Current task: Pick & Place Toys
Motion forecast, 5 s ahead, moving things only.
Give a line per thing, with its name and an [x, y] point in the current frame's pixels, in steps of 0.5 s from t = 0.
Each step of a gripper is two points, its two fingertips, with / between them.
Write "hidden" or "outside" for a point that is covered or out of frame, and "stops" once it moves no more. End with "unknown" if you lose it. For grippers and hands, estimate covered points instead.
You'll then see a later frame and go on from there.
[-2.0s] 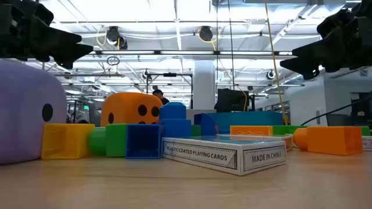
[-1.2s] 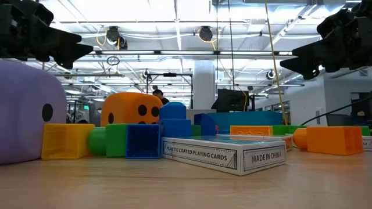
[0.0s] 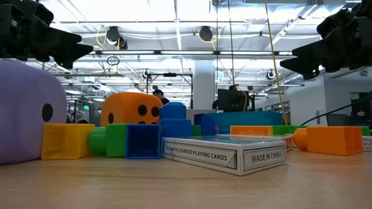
purple foam die: [17, 111] [17, 111] [17, 111] [17, 111] [17, 111] [17, 111] [17, 111] [17, 111] [17, 111] [18, 111] [27, 104]
yellow building block: [68, 141] [68, 141] [68, 141] [68, 141] [68, 141] [68, 141] [68, 141] [68, 141] [68, 141] [68, 141] [78, 140]
blue building block: [144, 141] [144, 141] [144, 141] [144, 141] [144, 141] [144, 141] [144, 141] [144, 141] [144, 141] [144, 141] [153, 141]
playing card box: [224, 153] [224, 153] [224, 153] [224, 153] [224, 153] [224, 153] [224, 153] [224, 153] [224, 153] [224, 153] [232, 153]
robot's left gripper: [93, 48]/[81, 39] [93, 48]/[81, 39] [93, 48]/[81, 39] [93, 48]/[81, 39] [93, 46]/[81, 34] [92, 45]/[80, 22] [84, 43]/[55, 2] [28, 33]/outside [23, 54]/outside [33, 76]/outside [46, 95]/outside
robot's right gripper: [297, 67]/[286, 75] [297, 67]/[286, 75] [297, 67]/[286, 75] [297, 67]/[286, 75] [297, 67]/[286, 75] [297, 67]/[286, 75] [293, 62]/[284, 70] [292, 56]/[283, 65] stops

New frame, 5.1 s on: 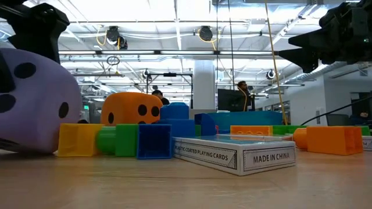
purple foam die: [29, 102] [26, 97] [28, 72] [84, 44] [121, 39] [131, 53] hidden hidden hidden hidden hidden
robot's left gripper: [42, 96]/outside [29, 102]/outside [49, 52]/[27, 42] [97, 26]/[94, 18] [122, 25]/[126, 22] [131, 47]/[136, 47] [141, 71]/[146, 74] [146, 90]/[150, 94] [146, 93]/[151, 98] [148, 105]/[152, 110] [150, 102]/[155, 109]

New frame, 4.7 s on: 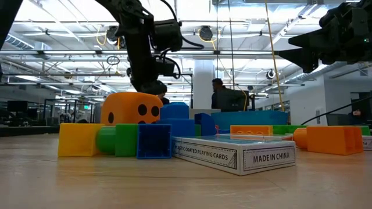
robot's left gripper: [149, 104]/[153, 109] [149, 100]/[155, 110] [150, 97]/[156, 106] [156, 81]/[163, 88] [151, 49]/[157, 46] [140, 48]/[143, 34] [132, 59]/[136, 40] [127, 63]/[131, 38] [125, 85]/[132, 71] [124, 80]/[131, 67] [126, 98]/[134, 81]

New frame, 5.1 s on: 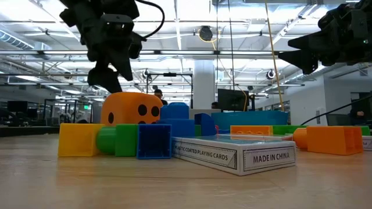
orange foam die: [132, 118] [132, 118] [138, 118] [141, 118] [142, 118] [143, 118] [144, 118] [142, 117] [140, 104] [132, 99] [126, 109]
robot's left gripper: [124, 98]/[131, 81] [121, 110]/[128, 92] [127, 114]/[135, 95] [133, 111]/[142, 91] [136, 117]/[144, 98] [138, 116]/[145, 98] [139, 114]/[143, 101] [137, 109]/[141, 98] [137, 89]/[140, 77] [135, 77]/[136, 71] [128, 97]/[129, 93]

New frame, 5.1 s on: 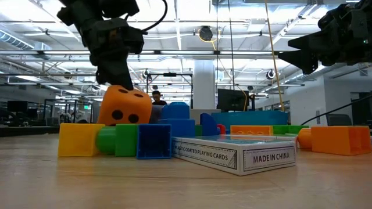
orange foam die: [124, 111] [120, 111] [124, 115] [128, 117] [132, 117] [136, 117] [141, 105] [145, 93] [150, 81] [137, 77] [118, 97]
robot's left gripper: [128, 96]/[129, 92] [120, 100]/[121, 87] [120, 112]/[121, 98] [123, 113]/[128, 92] [128, 111]/[132, 93] [132, 116]/[133, 100] [133, 116]/[133, 108] [142, 100]/[143, 95] [150, 63]/[151, 60] [144, 56]/[144, 56] [131, 63]/[131, 63]

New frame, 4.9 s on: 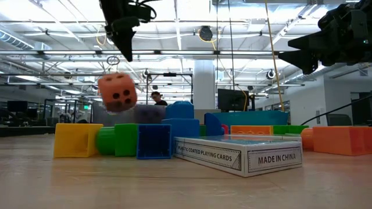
orange foam die: [117, 92] [119, 118] stops
robot's left gripper: [131, 62]/[131, 62] [132, 64]/[132, 64] [125, 28]/[126, 26] [103, 34]/[103, 30] [97, 52]/[96, 49] [95, 52]/[94, 49] [90, 51]/[87, 48] stops
robot's right gripper: [292, 58]/[283, 68] [291, 58]/[283, 68] [291, 58]/[283, 68] [291, 58]/[283, 67] [291, 58]/[283, 67] [292, 58]/[283, 67] [291, 58]/[283, 67] [291, 58]/[283, 68] [291, 56]/[283, 66] [291, 27]/[282, 43] [285, 31]/[282, 46]

